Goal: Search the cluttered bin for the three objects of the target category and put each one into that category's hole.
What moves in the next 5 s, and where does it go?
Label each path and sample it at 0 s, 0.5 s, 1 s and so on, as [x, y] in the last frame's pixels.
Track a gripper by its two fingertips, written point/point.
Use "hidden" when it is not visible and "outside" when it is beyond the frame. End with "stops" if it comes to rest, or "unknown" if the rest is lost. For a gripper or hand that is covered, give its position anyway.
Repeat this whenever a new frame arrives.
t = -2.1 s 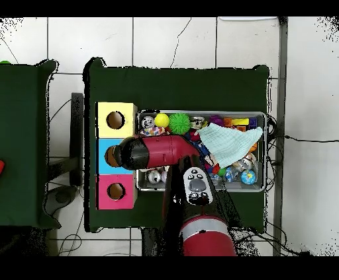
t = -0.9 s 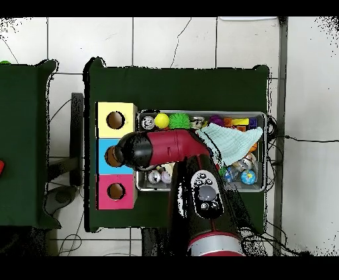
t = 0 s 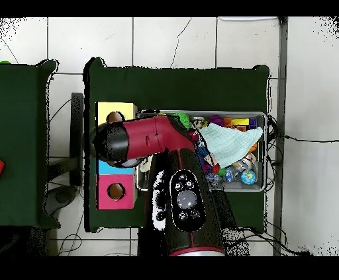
robot gripper: [137, 142]/[143, 142] [125, 141]/[131, 141] [114, 141]/[120, 141] [104, 140]/[110, 140] [102, 137]/[108, 137] [99, 134]/[106, 134] [97, 129]/[103, 129] [100, 125]/[106, 125] [106, 122]/[113, 122] [109, 122]/[115, 122] [111, 122]/[117, 123]

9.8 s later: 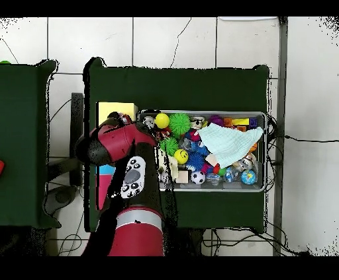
robot gripper: [113, 121]/[121, 123] [112, 120]/[119, 122] [112, 121]/[119, 122] [111, 122]/[117, 124] [110, 124]/[117, 125] [111, 124]/[119, 125] [110, 124]/[120, 126] [108, 126]/[121, 128] [111, 127]/[125, 129] [117, 128]/[131, 130] [125, 129]/[139, 130]

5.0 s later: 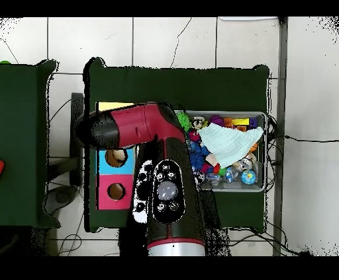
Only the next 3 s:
robot gripper: [126, 129]/[139, 130] [145, 130]/[160, 131] [166, 132]/[182, 133] [182, 136]/[197, 136] [198, 140]/[214, 140] [210, 141]/[226, 141] [215, 137]/[225, 137]

